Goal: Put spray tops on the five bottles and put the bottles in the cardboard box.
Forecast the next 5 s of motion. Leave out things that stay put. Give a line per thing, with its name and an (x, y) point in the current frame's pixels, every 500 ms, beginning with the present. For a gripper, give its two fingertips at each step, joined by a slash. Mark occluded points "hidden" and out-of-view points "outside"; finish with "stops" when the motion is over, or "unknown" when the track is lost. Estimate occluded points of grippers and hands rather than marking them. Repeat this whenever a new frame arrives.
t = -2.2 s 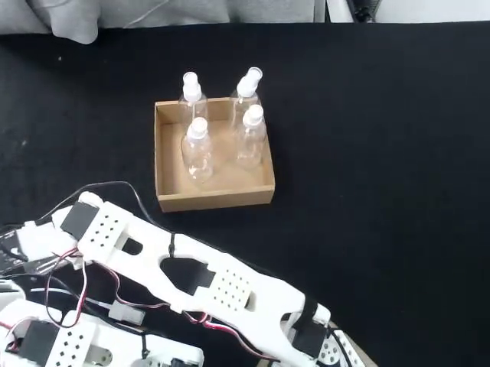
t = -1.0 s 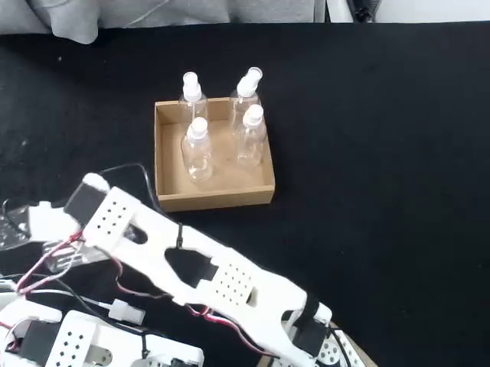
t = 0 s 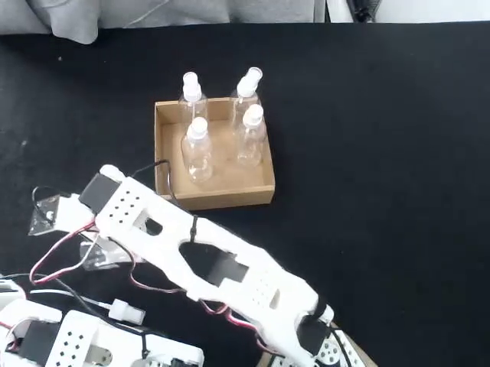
clear plastic bottle: (122, 251) (148, 252) (173, 254) (199, 258) (229, 258) (261, 255) (296, 247) (326, 239) (333, 229) (319, 221) (306, 211)
right gripper: (119, 264)/(116, 238) (144, 265)/(143, 239) (170, 267)/(171, 241) (196, 271)/(200, 245) (225, 270)/(233, 245) (253, 265)/(267, 243) (285, 253)/(305, 238) (314, 239)/(339, 233) (319, 225)/(346, 227) (305, 216)/(331, 223) (293, 206)/(318, 217)

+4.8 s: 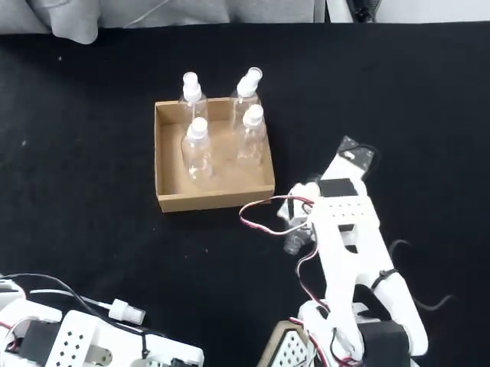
clear plastic bottle: (309, 215) (302, 206) (302, 206) (305, 213) stops
right gripper: (296, 209)/(321, 219) (290, 201)/(314, 213) (290, 201)/(314, 213) (289, 201)/(318, 217) (287, 199)/(322, 219) (296, 202)/(334, 217) (308, 205)/(348, 215) (319, 209)/(361, 213) (333, 225)/(370, 214) (346, 238)/(372, 213) (357, 245)/(367, 209)

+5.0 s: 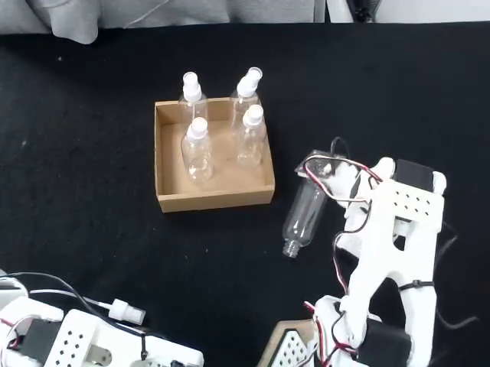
clear plastic bottle: (305, 216) (305, 216) (305, 216) (305, 216) (304, 217) (302, 219) (300, 225) (295, 232) (289, 242) stops
right gripper: (357, 245)/(367, 209) (358, 246)/(361, 208) (341, 241)/(345, 203) (320, 238)/(318, 200) (315, 242)/(312, 204) (310, 246)/(306, 208) (306, 249)/(302, 212) (299, 254)/(295, 219) (289, 261)/(286, 227) (288, 261)/(286, 229) (288, 260)/(285, 232)

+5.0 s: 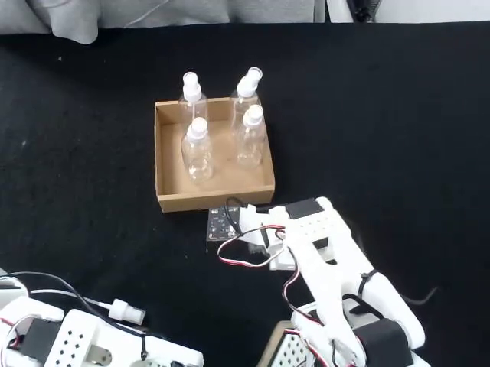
clear plastic bottle: (290, 245) (293, 249) (295, 255) (276, 266) (264, 261) (258, 258) (250, 251) (251, 238) (252, 234) stops
right gripper: (288, 260)/(285, 232) (289, 263)/(286, 236) (290, 268)/(287, 242) (270, 281)/(269, 255) (256, 274)/(263, 248) (248, 268)/(262, 245) (240, 259)/(259, 240) (240, 247)/(261, 229) (239, 243)/(262, 226) stops

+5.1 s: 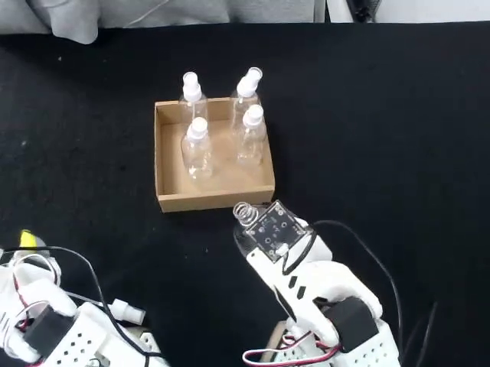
white spray top with tube: (100, 304) (100, 304) (100, 304) (100, 304) (100, 304) (100, 304) (100, 304) (100, 304) (101, 304) (103, 294) (98, 281)
left gripper: (25, 231)/(3, 250) (26, 220)/(4, 242) (40, 214)/(13, 233) (63, 214)/(30, 222) (95, 235)/(64, 228) (101, 260)/(70, 245) (96, 284)/(70, 261) (95, 301)/(74, 274) (100, 301)/(87, 284) (97, 299)/(90, 287) (103, 293)/(88, 279)

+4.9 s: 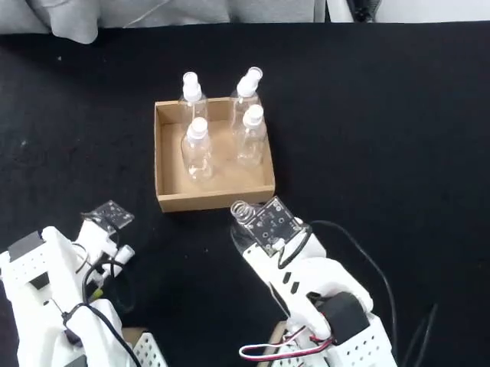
white spray top with tube: (99, 281) (97, 282) (97, 282) (97, 282) (98, 282) (99, 281) (99, 277) (96, 272) hidden hidden (80, 239)
left gripper: (100, 292)/(89, 280) (113, 298)/(86, 277) (115, 291)/(86, 271) (121, 280)/(93, 263) (125, 273)/(100, 258) (124, 271)/(105, 259) (123, 269)/(107, 258) (119, 264)/(104, 253) (115, 258)/(99, 248) (108, 242)/(91, 237) (90, 210)/(74, 212)

